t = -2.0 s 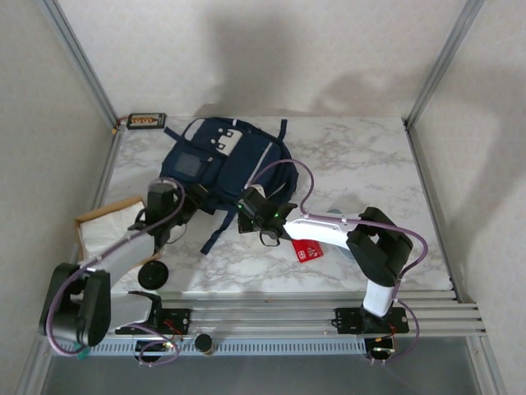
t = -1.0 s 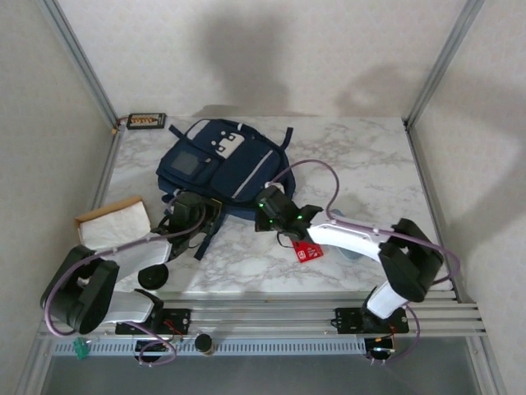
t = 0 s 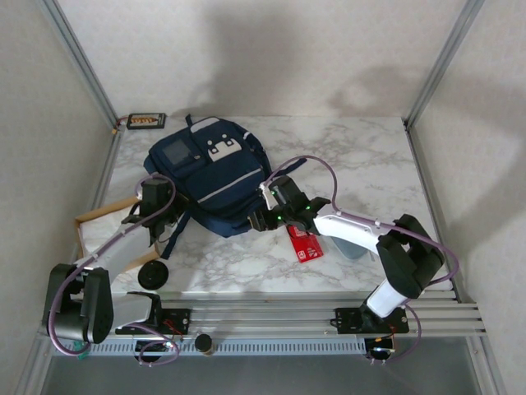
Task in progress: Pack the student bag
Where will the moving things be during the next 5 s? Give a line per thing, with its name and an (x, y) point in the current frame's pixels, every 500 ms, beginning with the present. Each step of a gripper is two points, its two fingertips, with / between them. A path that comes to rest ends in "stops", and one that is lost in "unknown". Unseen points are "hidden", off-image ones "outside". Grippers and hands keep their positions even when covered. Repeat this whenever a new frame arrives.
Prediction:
navy blue backpack: (212, 175) (212, 176) (218, 174) (224, 171) (228, 170) (228, 169) (225, 169) stops
robot's left gripper: (181, 201)/(182, 200) (181, 202)/(181, 201) (181, 201)/(182, 200) (189, 178)/(189, 178) (188, 203)/(199, 188) (205, 206)/(205, 206) (180, 193)/(180, 193) (191, 202)/(201, 186) (226, 221)/(231, 207) (229, 210)/(229, 210) (209, 204)/(209, 203)
robot's right gripper: (253, 221)/(264, 216) (246, 224)/(253, 219) (252, 220)/(252, 219) (238, 220)/(238, 220) (232, 221)/(233, 221) (234, 223)/(235, 223) (259, 205)/(259, 205) (255, 211)/(255, 211) (252, 213)/(253, 213) (254, 214)/(254, 214) (266, 201)/(267, 201)

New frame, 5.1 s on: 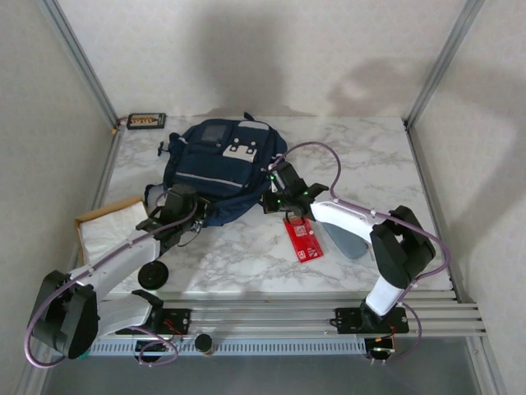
navy blue backpack: (223, 170) (222, 169) (220, 169) (221, 170) (224, 170) (226, 170) (229, 169) stops
robot's left gripper: (204, 204)/(204, 204) (197, 204)/(197, 204) (194, 207)/(194, 207) (194, 207)/(194, 207) (196, 209)/(196, 209) (201, 207)/(201, 207) (194, 194)/(197, 192) (200, 195)/(216, 184) (253, 197)/(265, 192) (251, 195)/(263, 191) (252, 194)/(255, 193)
robot's right gripper: (269, 199)/(269, 199) (268, 185)/(268, 185) (280, 176)/(291, 178) (259, 159)/(271, 164) (261, 154)/(270, 159) (265, 156)/(265, 156) (281, 171)/(281, 171) (279, 175)/(279, 175) (274, 176)/(274, 176) stops

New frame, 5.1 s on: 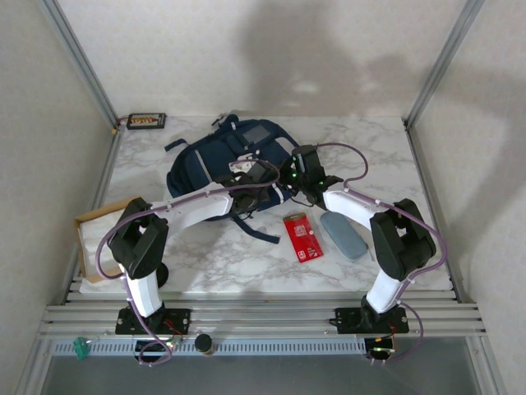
navy blue backpack: (233, 169) (233, 168) (234, 168) (235, 168) (236, 168) (239, 168) (245, 166) (247, 167) (250, 167) (252, 166) (255, 170)
robot's left gripper: (253, 193)/(254, 193) (247, 194)/(248, 194) (240, 198)/(240, 198) (240, 200)/(240, 200) (247, 200)/(247, 199) (247, 201)/(247, 201) (236, 198)/(236, 198) (227, 193)/(227, 193) stops
robot's right gripper: (270, 174)/(271, 174) (272, 174)/(272, 174) (274, 168)/(275, 168) (281, 158)/(282, 159) (252, 185)/(265, 195) (251, 185)/(257, 190) (264, 178)/(264, 179) (280, 171)/(283, 173) (253, 183)/(264, 171) (243, 195)/(248, 178) (243, 187)/(244, 183)

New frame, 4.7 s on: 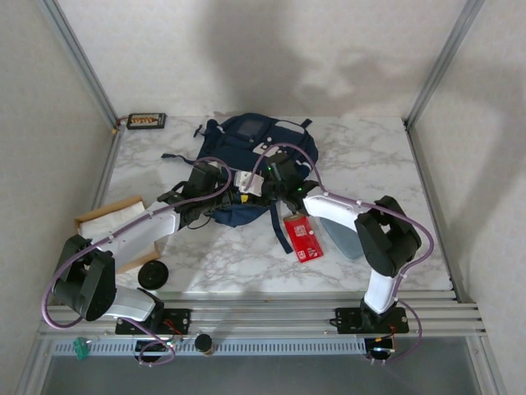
navy blue backpack: (252, 166) (257, 173) (261, 180) (259, 181) (257, 181) (243, 181) (236, 181) (241, 182) stops
robot's left gripper: (227, 193)/(227, 193) (220, 189)/(221, 189) (214, 188)/(215, 188) (209, 192)/(210, 191) (206, 190)/(206, 190) (194, 204)/(194, 204) (196, 200)/(196, 199) (197, 196)/(197, 196) (195, 190)/(195, 190) stops
robot's right gripper: (243, 196)/(246, 180) (247, 185)/(248, 183) (269, 192)/(270, 187) (235, 209)/(239, 190) (228, 191)/(228, 189) (210, 193)/(210, 191) (236, 191)/(236, 189) (240, 197)/(240, 195) (228, 207)/(228, 194) (217, 190)/(219, 180) (214, 188)/(214, 186)

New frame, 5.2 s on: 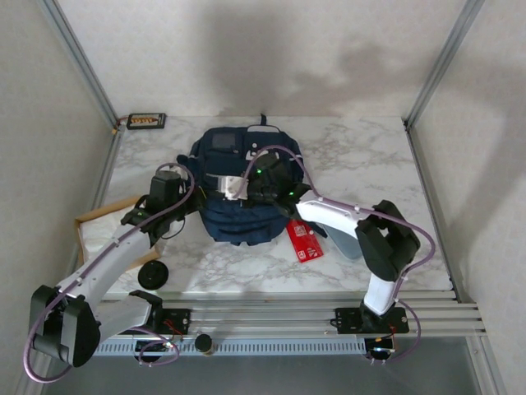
navy blue backpack: (246, 184) (251, 188) (251, 188) (251, 188) (254, 187) (261, 186) stops
red stationery packet: (303, 238) (305, 238) (306, 238) (306, 238) (312, 235) (323, 232) stops
robot's left gripper: (199, 193)/(199, 193) (188, 186)/(188, 186) (187, 183)/(187, 183) (194, 200)/(206, 197) (201, 188)/(217, 190) (219, 191)/(231, 200) (227, 189)/(235, 196) (233, 188)/(235, 190) (221, 184)/(222, 184) (209, 183)/(219, 185) (209, 187)/(220, 186)
robot's right gripper: (224, 190)/(224, 187) (242, 191)/(242, 189) (241, 191)/(241, 189) (241, 192)/(241, 189) (253, 183)/(254, 180) (264, 175)/(264, 173) (264, 175)/(264, 173) (264, 174)/(264, 172) (264, 175)/(264, 172) (257, 179)/(259, 168) (279, 174)/(295, 166)

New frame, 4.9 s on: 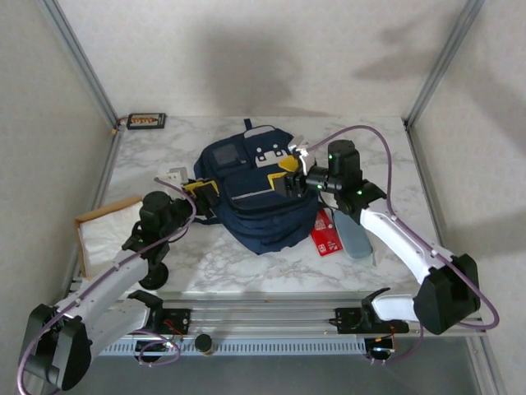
light blue pencil case: (353, 232) (353, 232) (347, 231) (343, 230) (340, 228) (342, 219) (346, 208) (346, 205) (344, 205) (343, 203) (341, 195)
robot's left gripper: (203, 184)/(214, 183) (250, 207)/(263, 210) (258, 209)/(275, 214) (256, 210)/(274, 215) (254, 202)/(275, 209) (258, 192)/(279, 204) (265, 197)/(280, 215) (271, 202)/(282, 219) (276, 210)/(282, 220) (279, 210)/(280, 211) (276, 173)/(276, 173)
robot's right gripper: (270, 177)/(280, 165) (337, 211)/(363, 224) (335, 227)/(360, 241) (334, 234)/(361, 247) (326, 233)/(353, 244) (334, 226)/(356, 236) (334, 209)/(356, 220) (333, 210)/(355, 221) (331, 210)/(352, 220) (331, 210)/(351, 220) (323, 202)/(344, 209)

